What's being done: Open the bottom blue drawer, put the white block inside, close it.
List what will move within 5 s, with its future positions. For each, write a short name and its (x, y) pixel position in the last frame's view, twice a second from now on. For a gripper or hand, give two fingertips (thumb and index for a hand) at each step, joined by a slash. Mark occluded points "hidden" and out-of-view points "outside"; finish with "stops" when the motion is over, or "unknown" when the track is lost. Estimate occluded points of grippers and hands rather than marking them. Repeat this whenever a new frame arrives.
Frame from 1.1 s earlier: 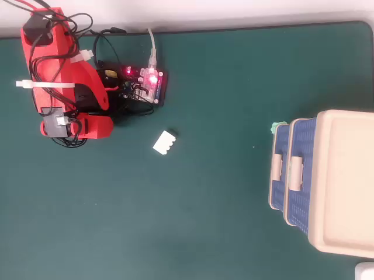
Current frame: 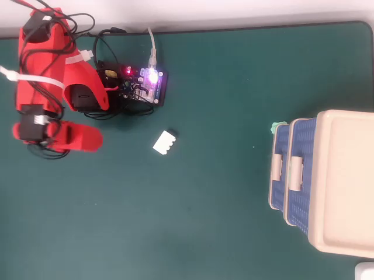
blue drawer with beige handle: (310, 171) (310, 171) (310, 171) (310, 171) (310, 171) (305, 171) (277, 167) (261, 165) stops
human hand: outside outside outside (8, 279)/(20, 273) (20, 279)/(34, 274) (16, 279)/(24, 278) outside outside outside outside outside
gripper: (78, 149)/(97, 149) (175, 180)/(190, 180) (250, 171)/(257, 167) (277, 168)/(281, 162) (283, 164)/(287, 161) (285, 164)/(287, 163) (245, 158)/(246, 157) (228, 162)/(232, 161) (164, 158)/(178, 164) (156, 149)/(172, 156) (161, 146)/(176, 151)

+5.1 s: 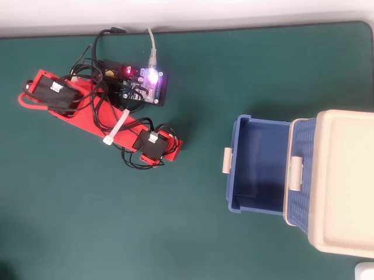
blue drawer with beige handle: (261, 165) (261, 165) (261, 165) (261, 165) (261, 165) (280, 167) (310, 171) stops
gripper: (164, 146)/(176, 150) (175, 153)/(185, 156) (267, 168)/(279, 166) (259, 167)/(279, 166) (207, 165)/(228, 160) (214, 173)/(233, 169) (268, 178)/(287, 173) (265, 178)/(286, 172) (117, 217)/(140, 216) (77, 157)/(97, 157) (86, 133)/(104, 133)

